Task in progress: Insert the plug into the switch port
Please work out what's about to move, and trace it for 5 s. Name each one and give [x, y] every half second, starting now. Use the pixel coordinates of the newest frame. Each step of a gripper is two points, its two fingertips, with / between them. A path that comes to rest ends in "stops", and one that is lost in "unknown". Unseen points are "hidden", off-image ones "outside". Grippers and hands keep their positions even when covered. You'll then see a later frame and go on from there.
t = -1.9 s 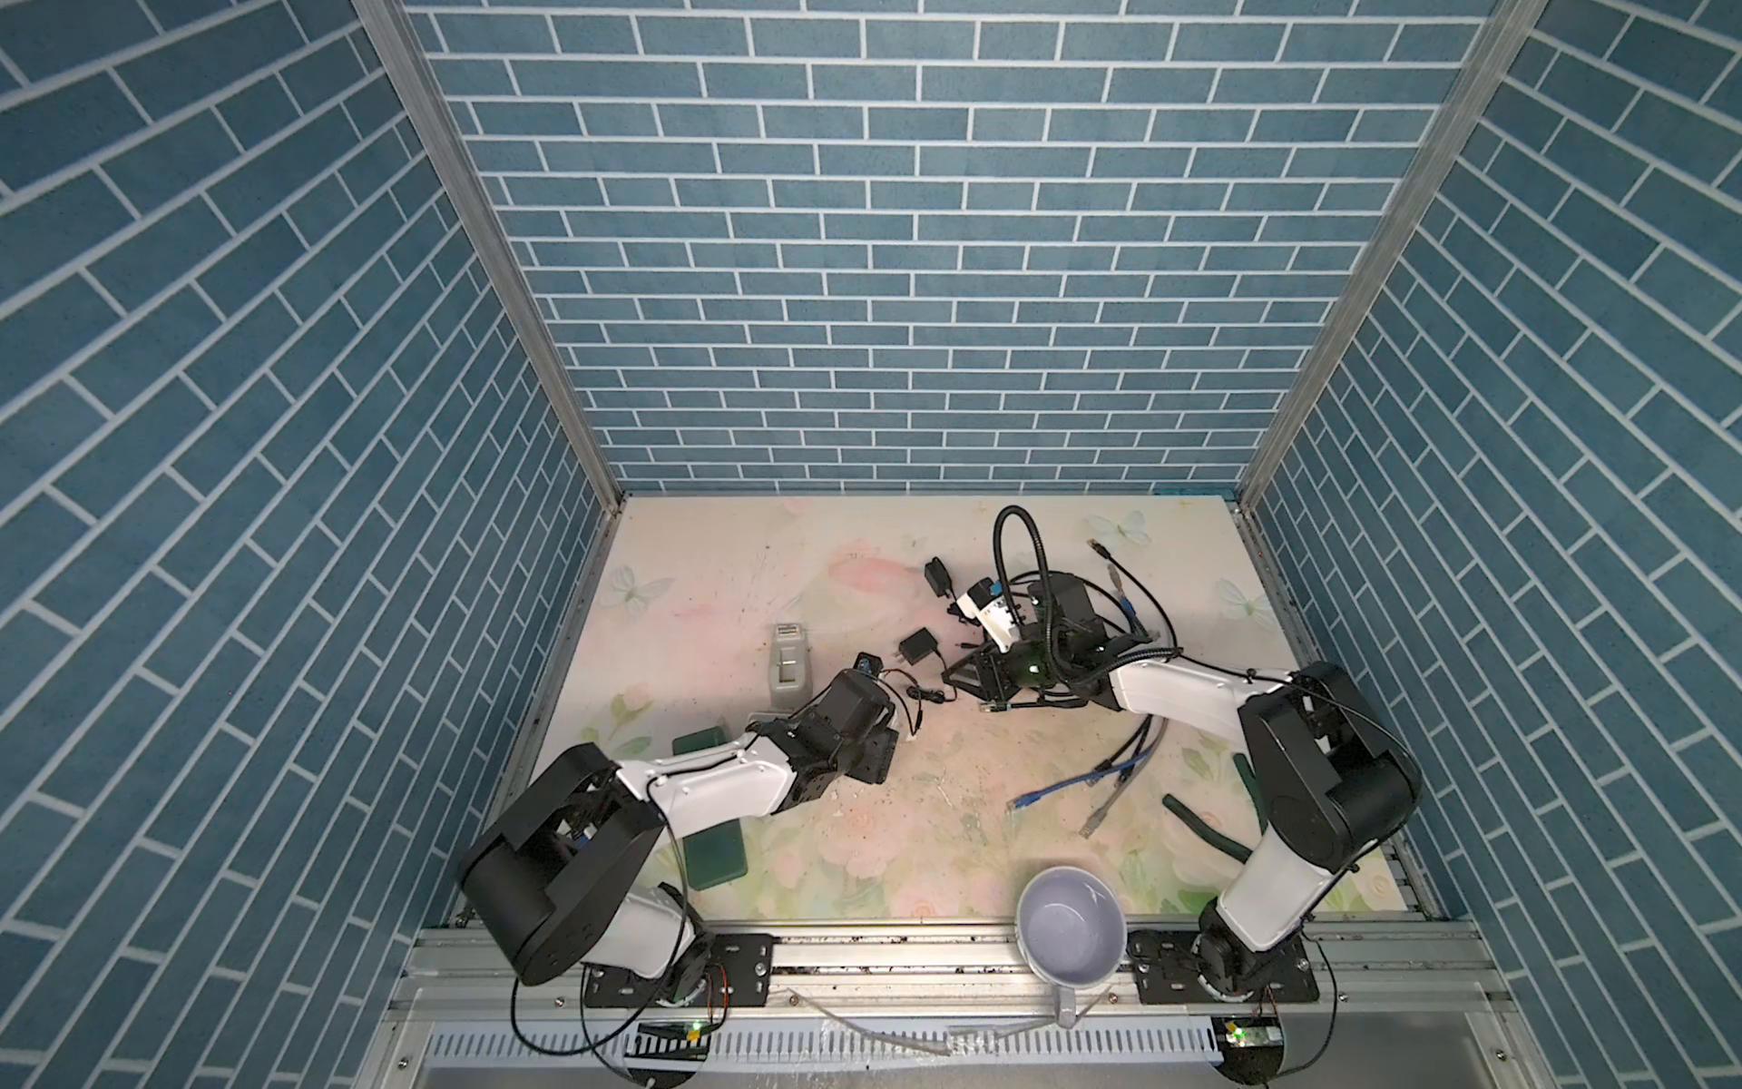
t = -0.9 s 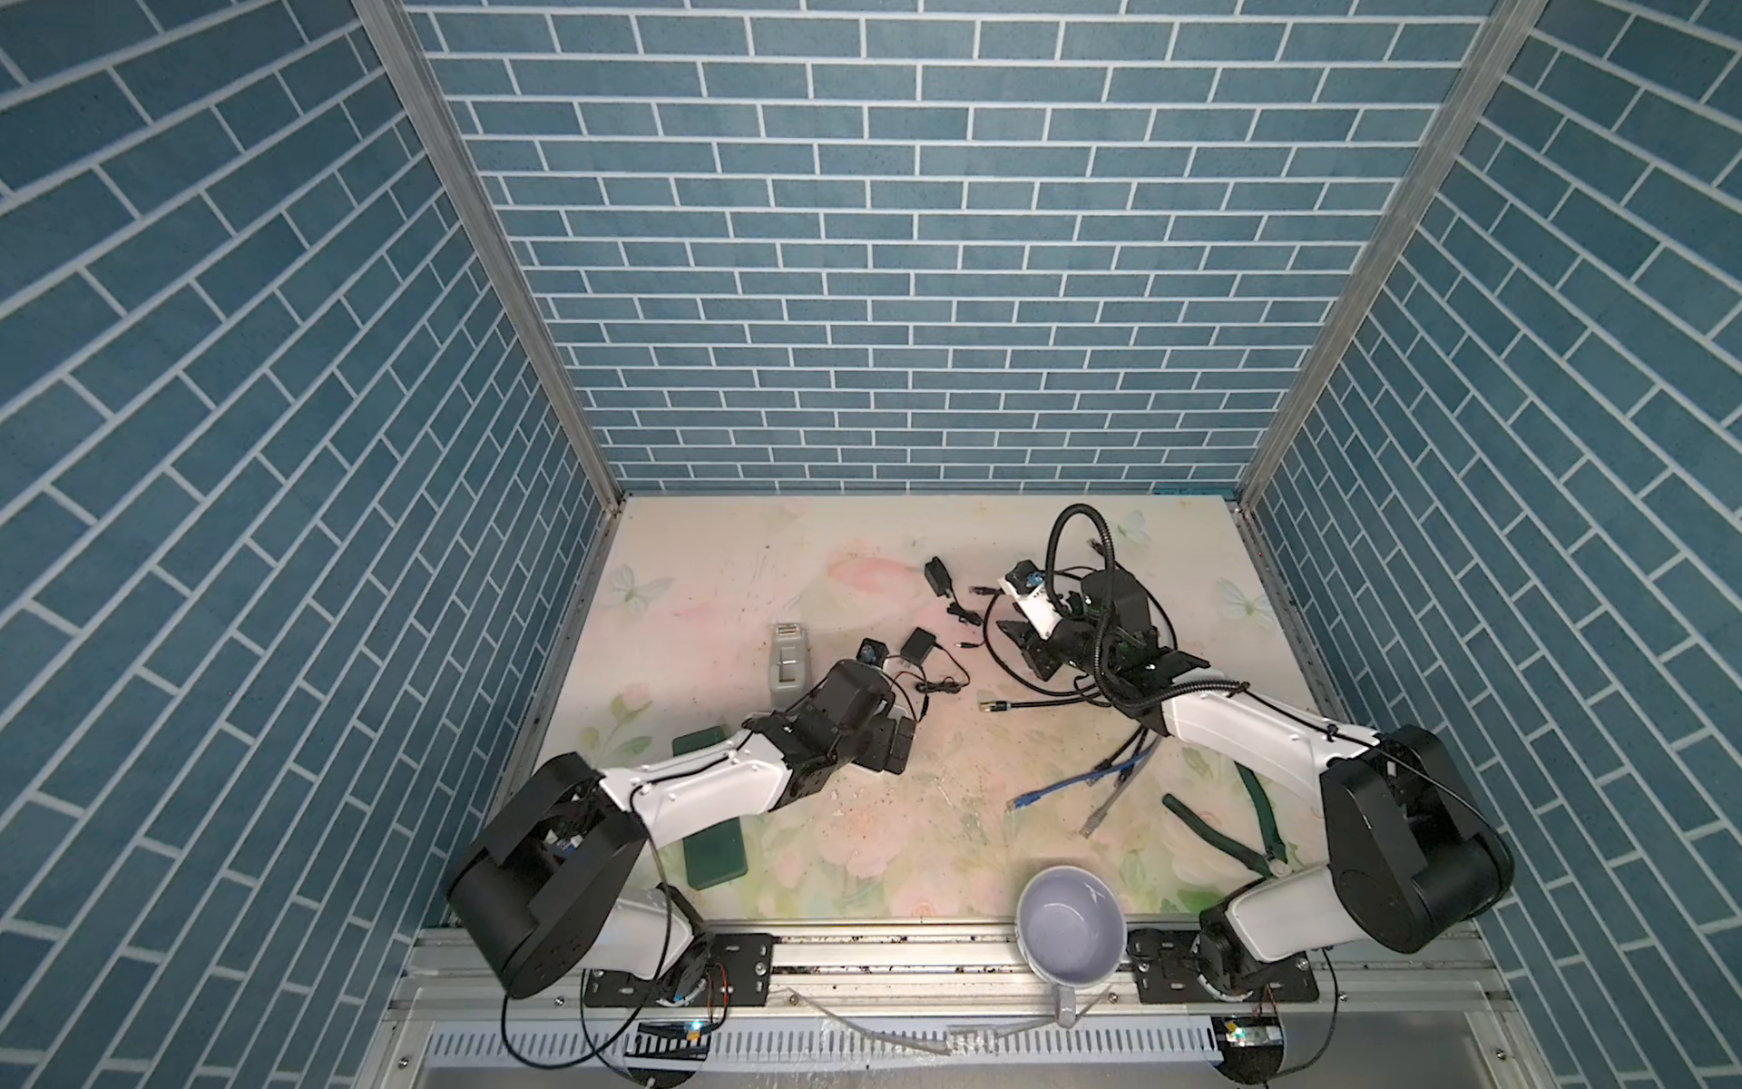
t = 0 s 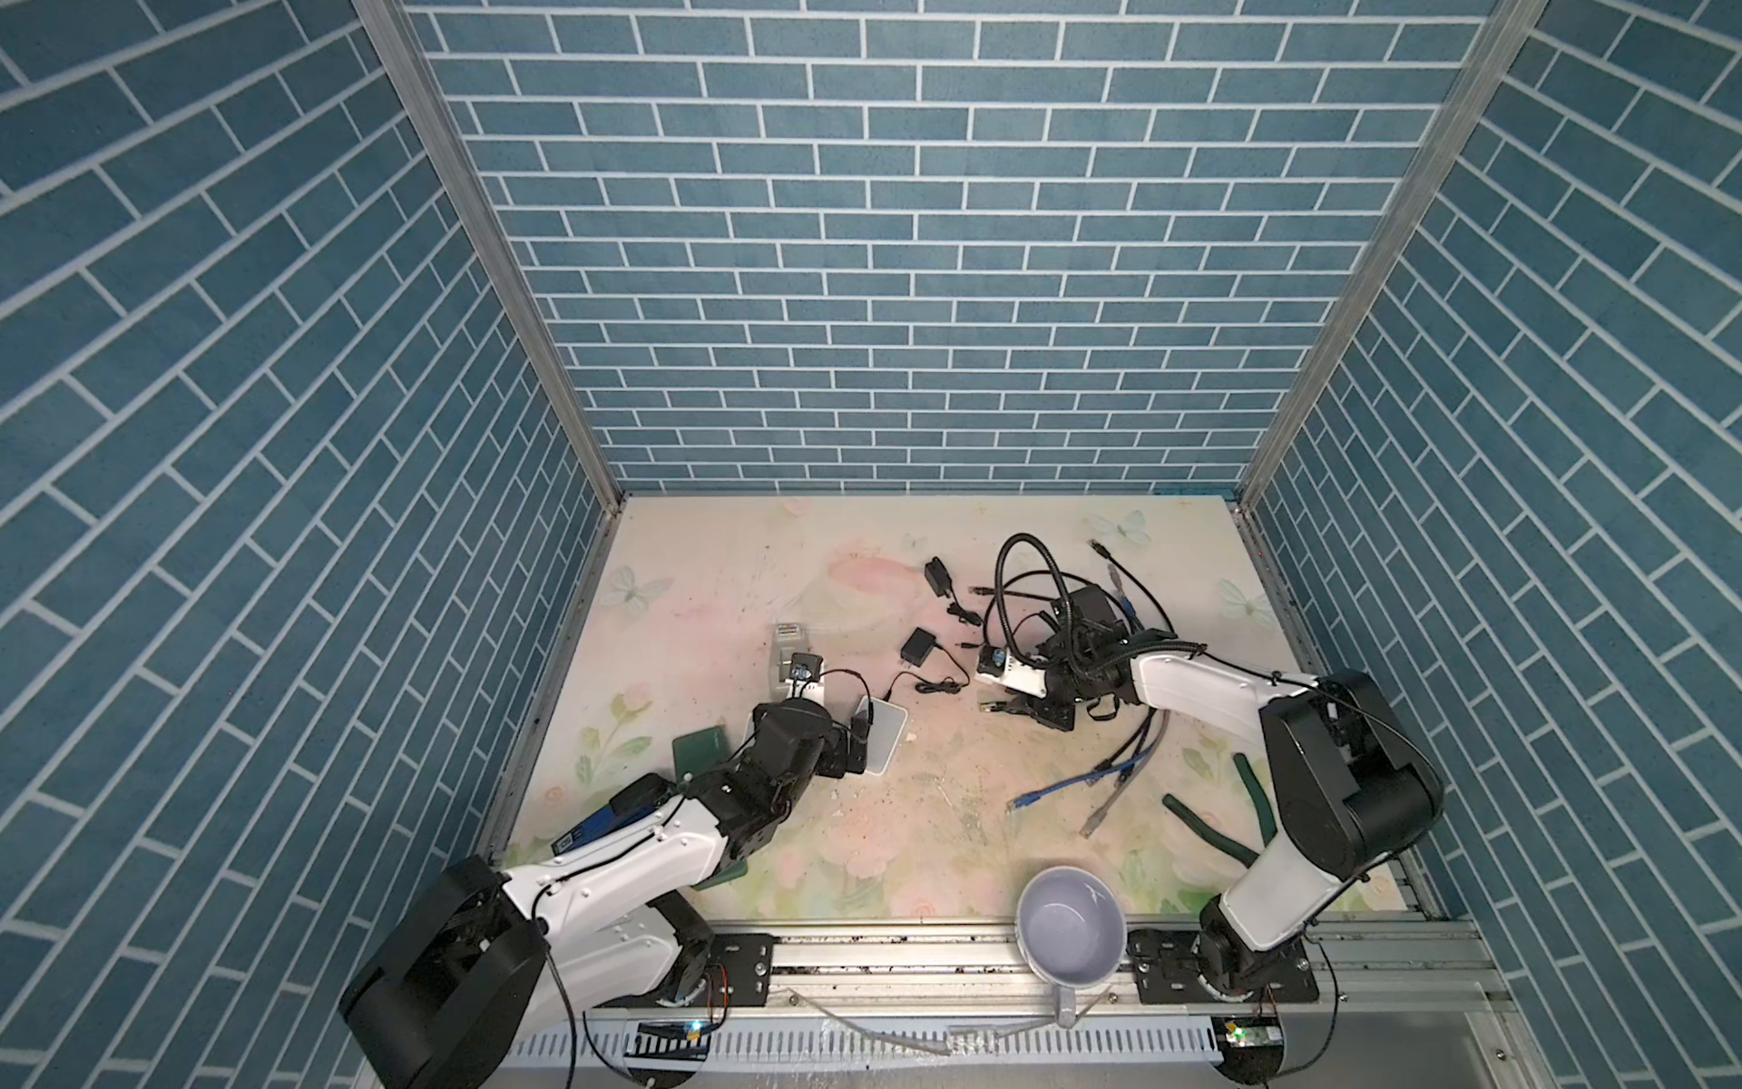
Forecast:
robot's left gripper: [795, 704]/[862, 714] [793, 708]/[860, 717] [801, 710]/[867, 723] [829, 687]/[887, 725] [895, 674]/[928, 738] [904, 657]/[940, 723] [903, 660]/[937, 726] [912, 663]/[934, 730] [943, 666]/[948, 720] [960, 678]/[958, 714] [972, 663]/[973, 686]

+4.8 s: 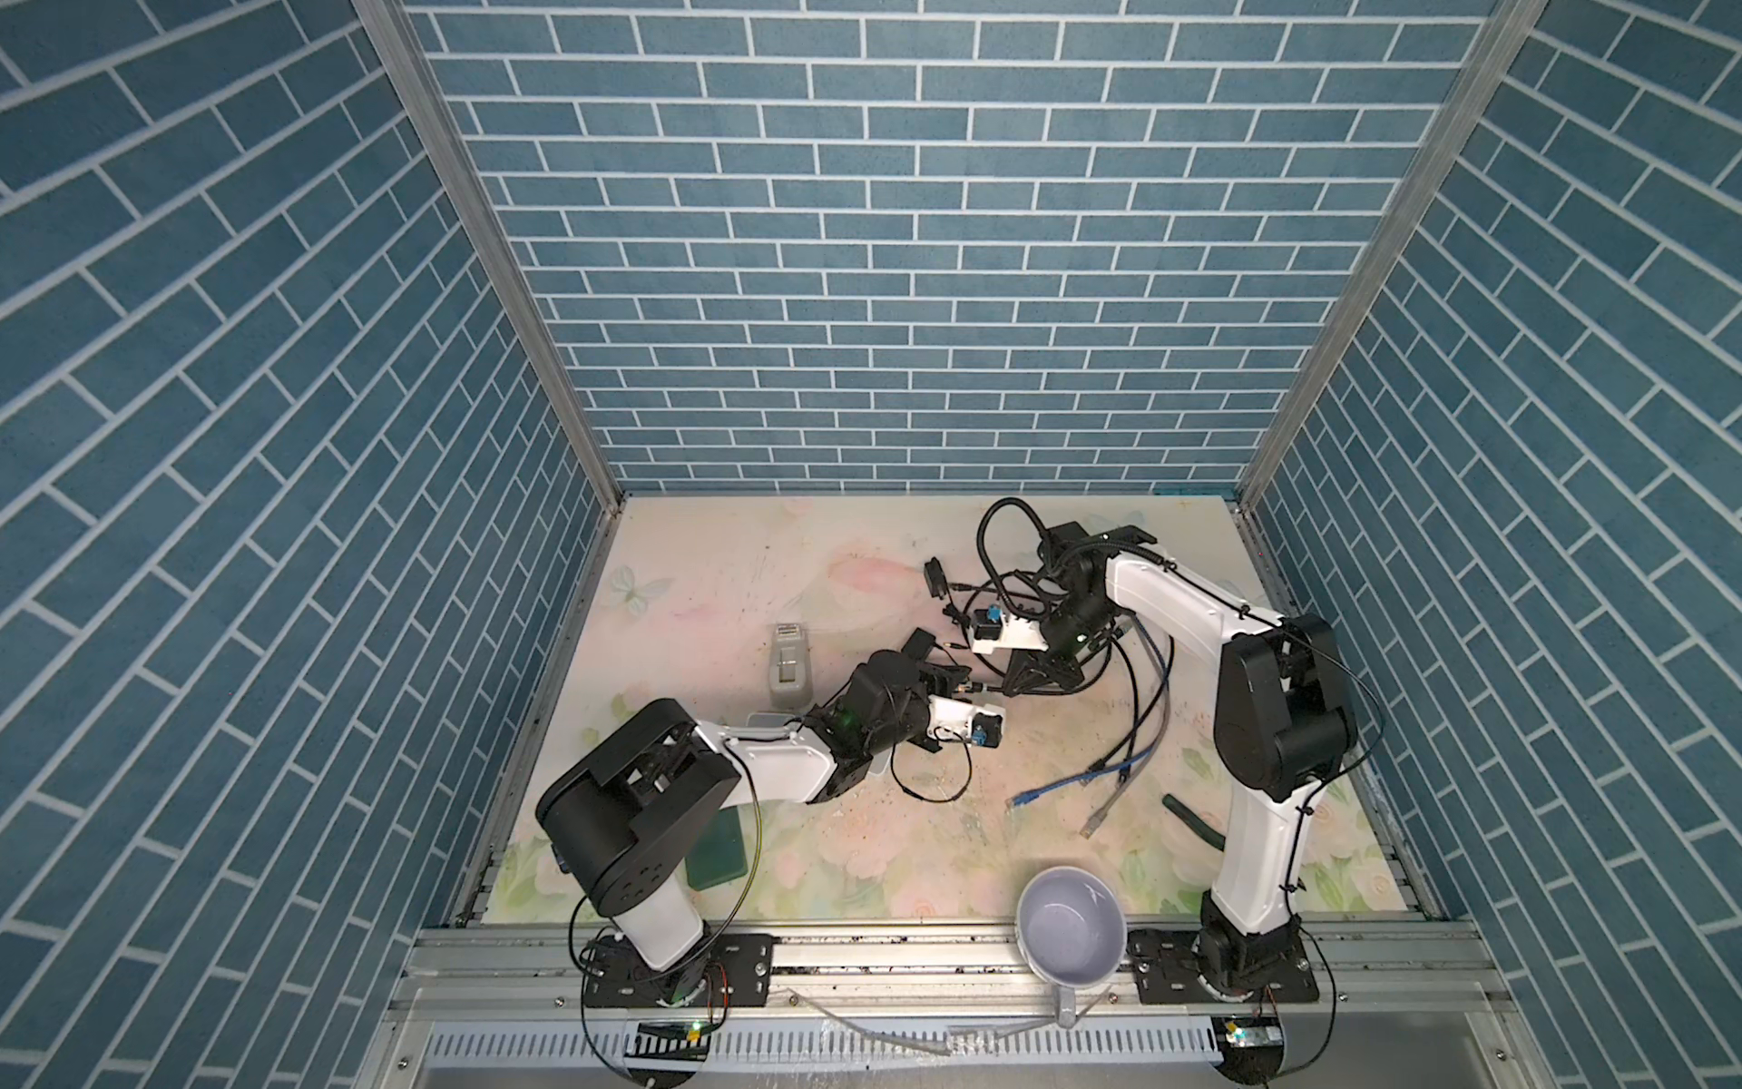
robot's left gripper: [968, 669]/[968, 699] [972, 665]/[972, 680] [971, 672]/[971, 681] [971, 670]/[973, 680] [973, 681]/[975, 690] [974, 684]/[976, 693] [974, 693]/[976, 702] [969, 692]/[972, 713] [905, 646]/[946, 701] [843, 689]/[903, 713] [850, 694]/[904, 707]
robot's right gripper: [1009, 694]/[1009, 693] [1010, 691]/[1009, 691] [1008, 687]/[1007, 686] [1001, 691]/[1002, 676] [990, 679]/[994, 656] [982, 699]/[984, 675] [978, 709]/[978, 693] [977, 707]/[977, 702] [964, 710]/[964, 705] [937, 716]/[938, 711] [936, 737]/[937, 732]

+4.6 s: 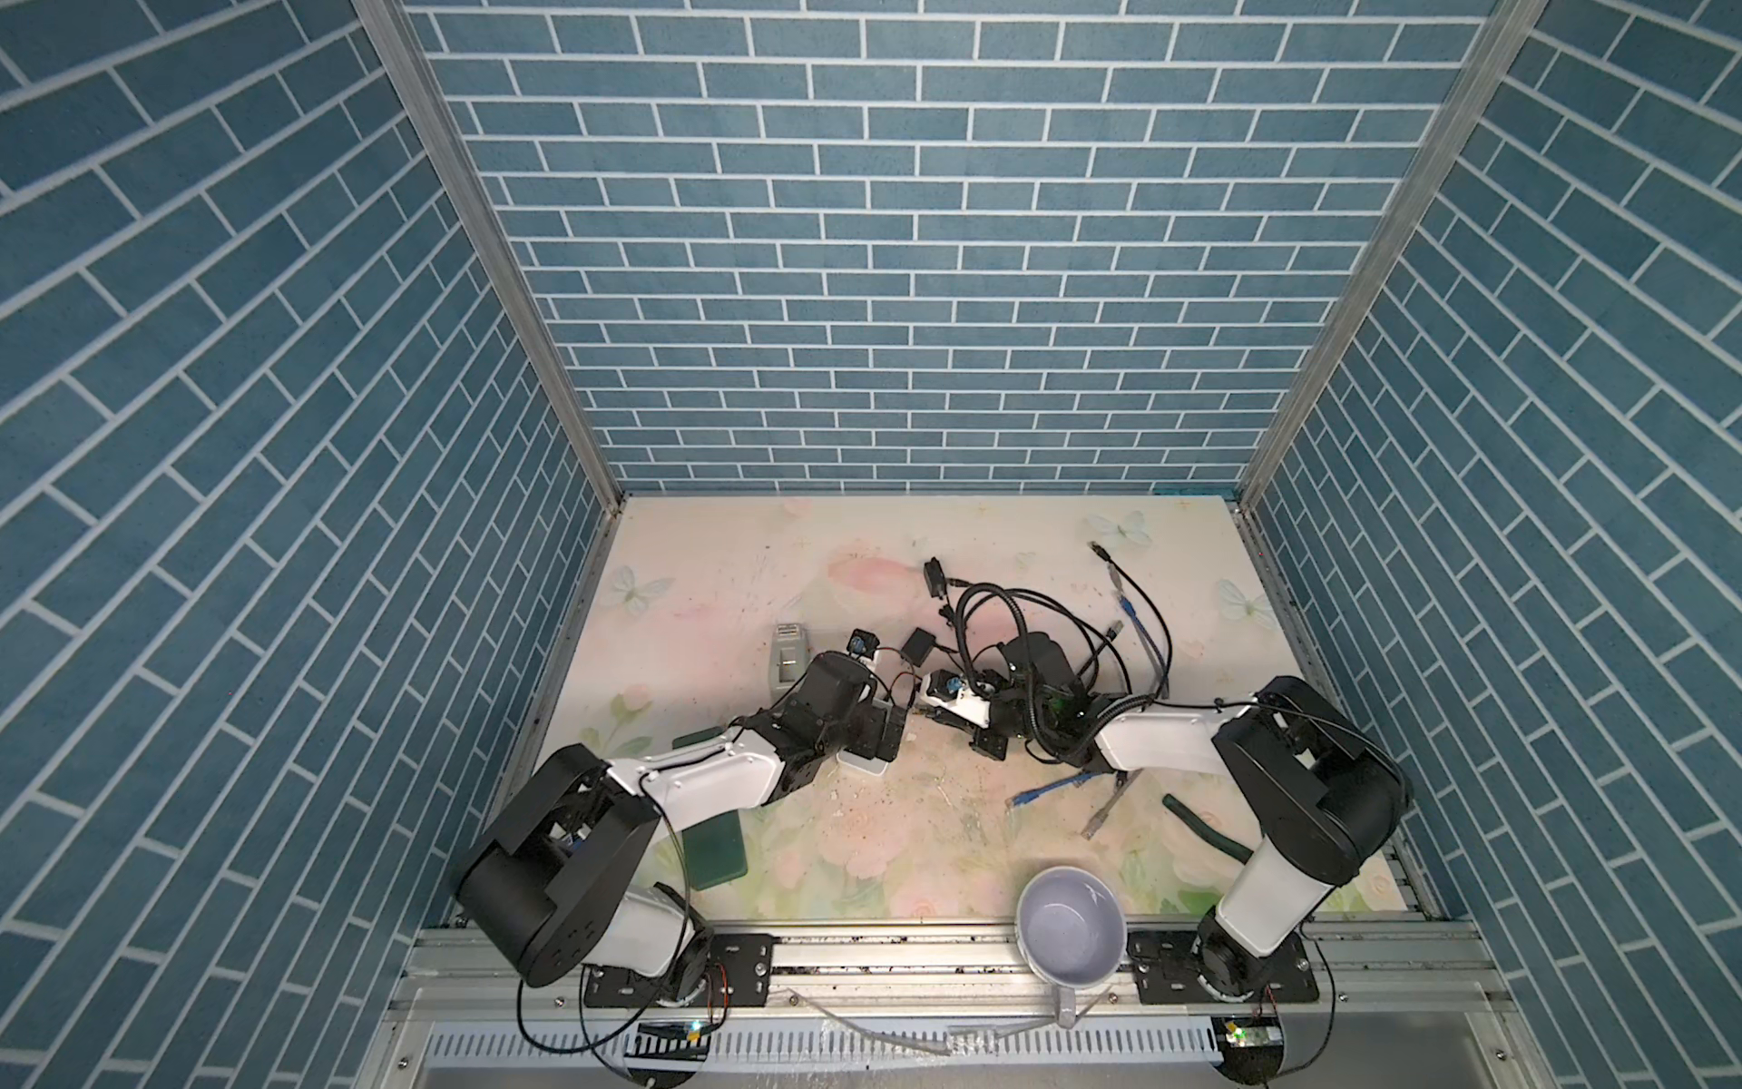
robot's left gripper: [842, 695]/[902, 716] [851, 698]/[901, 709] [856, 708]/[898, 716] [862, 705]/[899, 712] [871, 695]/[906, 703] [875, 694]/[909, 704] [877, 693]/[911, 703] stops

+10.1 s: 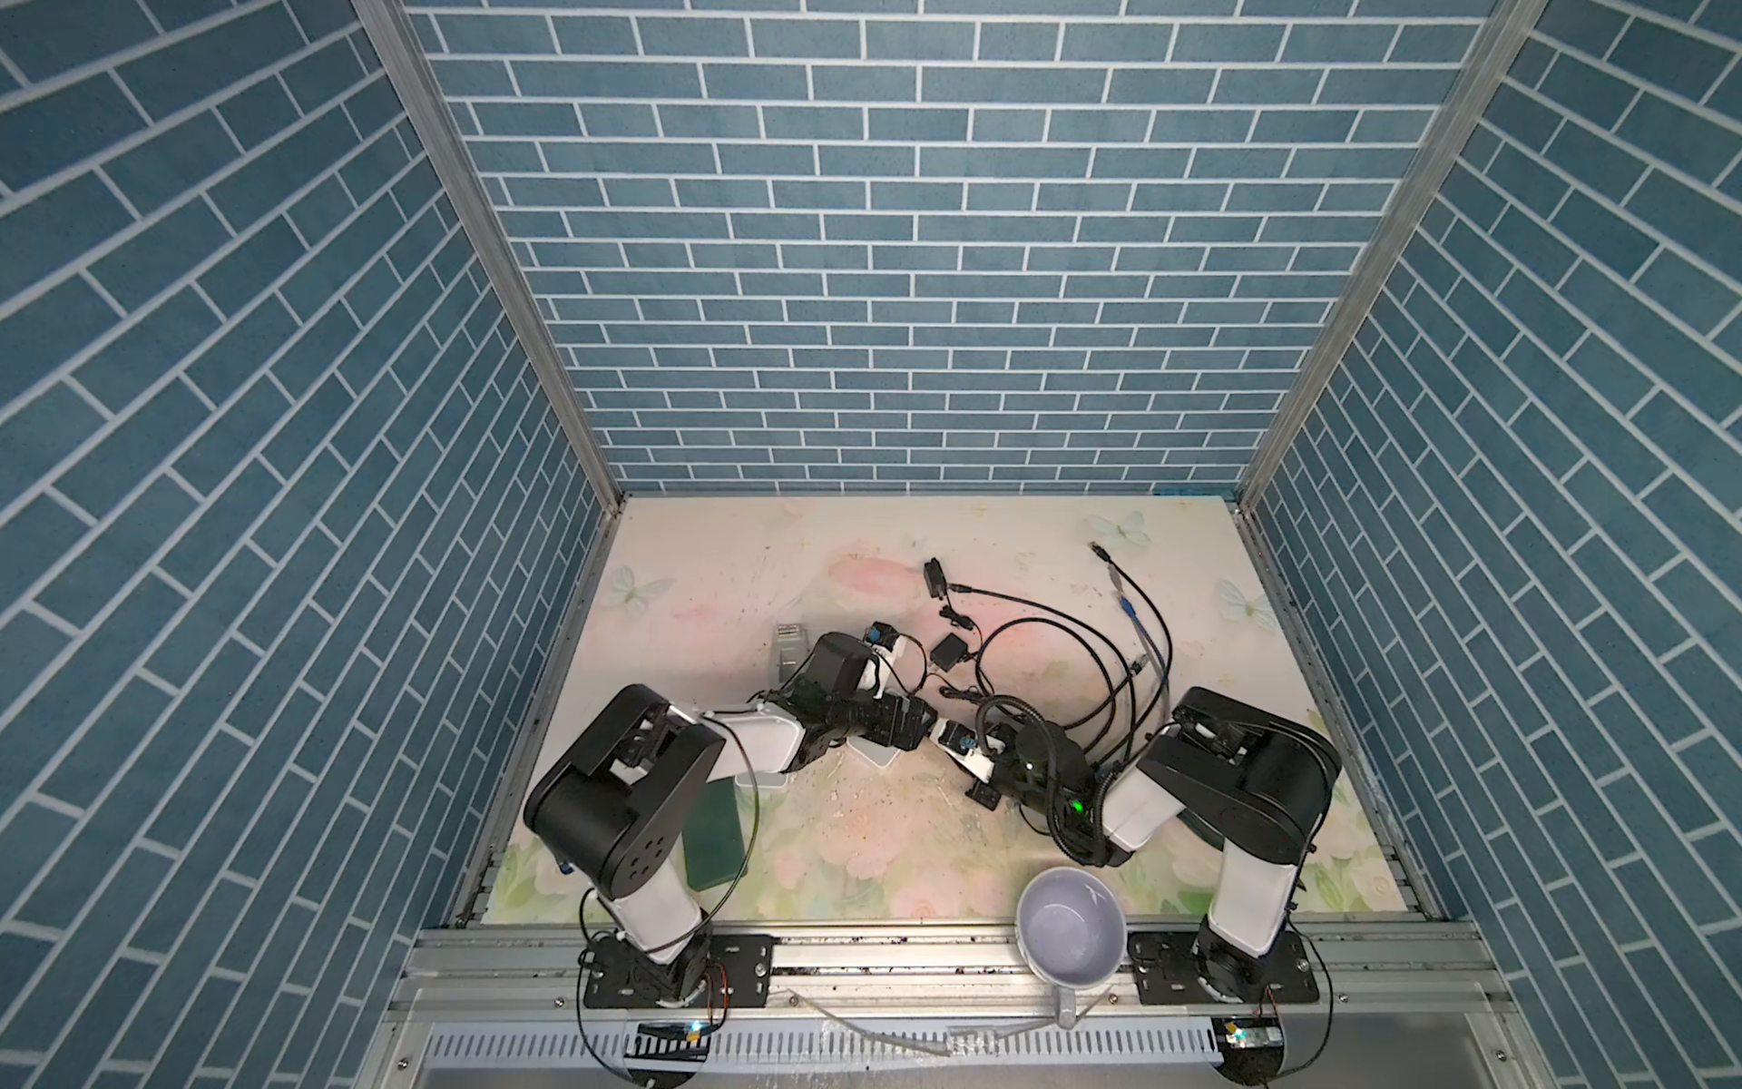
white network switch: [882, 735] [888, 731] [893, 725] [896, 719] [896, 716] [896, 716] [912, 705] [914, 701] [913, 696] [907, 687] [897, 685]
robot's left gripper: [883, 698]/[934, 716] [846, 679]/[905, 699] [842, 733]/[902, 762] [837, 741]/[895, 772] [853, 735]/[902, 764] [861, 736]/[902, 760] [871, 720]/[913, 743] [872, 723]/[914, 746] [870, 723]/[911, 745] [873, 713]/[915, 732] [863, 708]/[907, 727]
robot's right gripper: [940, 743]/[942, 738] [957, 749]/[960, 744] [960, 708]/[963, 704] [964, 716]/[966, 711] [962, 717]/[965, 713] [962, 729]/[965, 725] [963, 740]/[966, 735] [958, 734]/[960, 729] [951, 728]/[953, 723] [944, 714]/[947, 709] [930, 707]/[932, 702]

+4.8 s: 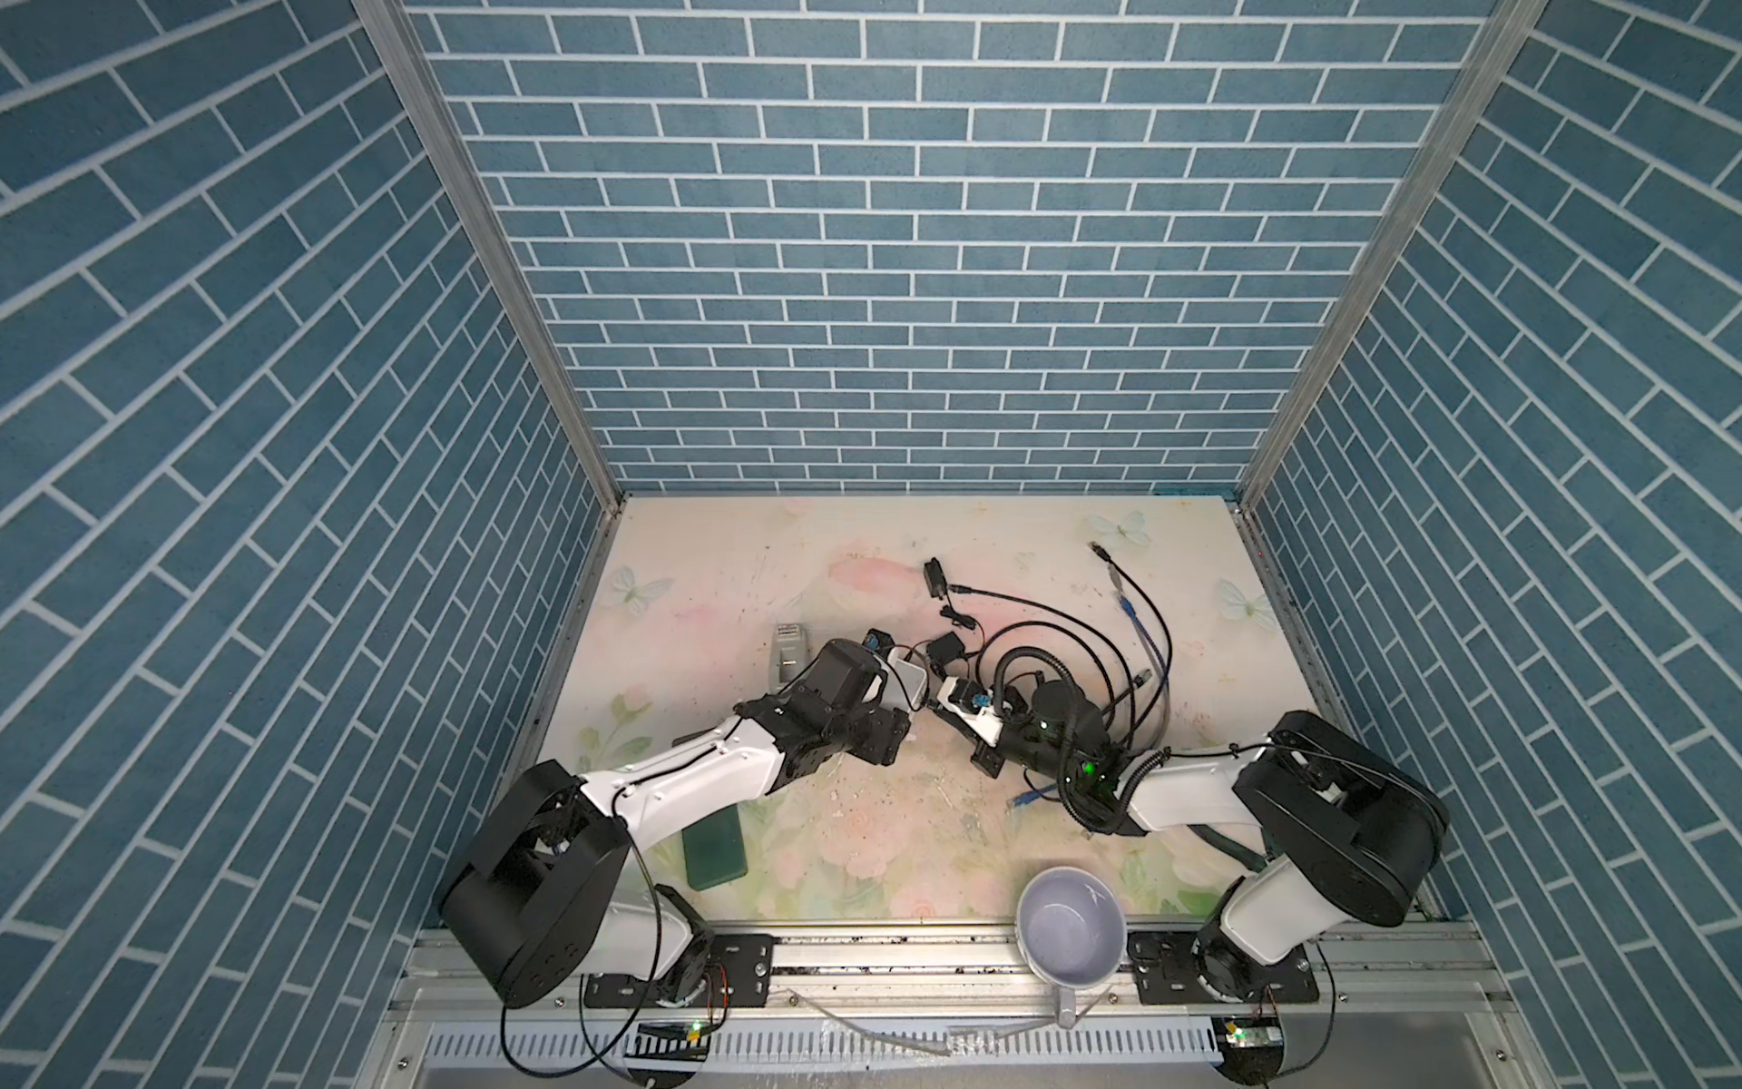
white network switch: [901, 681] [890, 693] [879, 705] [868, 716] [868, 716] [868, 716] [868, 716] [868, 716] [868, 716] hidden hidden
robot's left gripper: [867, 709]/[910, 728] [858, 706]/[902, 725] [862, 720]/[905, 737] [838, 715]/[883, 728] [825, 706]/[886, 724] [833, 667]/[897, 684] [860, 663]/[921, 684] [865, 666]/[926, 689] [861, 672]/[921, 694] [854, 675]/[915, 698] [845, 683]/[906, 706]
robot's right gripper: [936, 709]/[938, 705] [924, 705]/[926, 700] [926, 713]/[932, 702] [982, 670]/[1000, 650] [1045, 636]/[1069, 626] [1088, 668]/[1110, 663] [1139, 681]/[1163, 685] [1125, 675]/[1145, 674] [1119, 734]/[1126, 715] [1117, 743]/[1119, 720] [1113, 751]/[1112, 729]

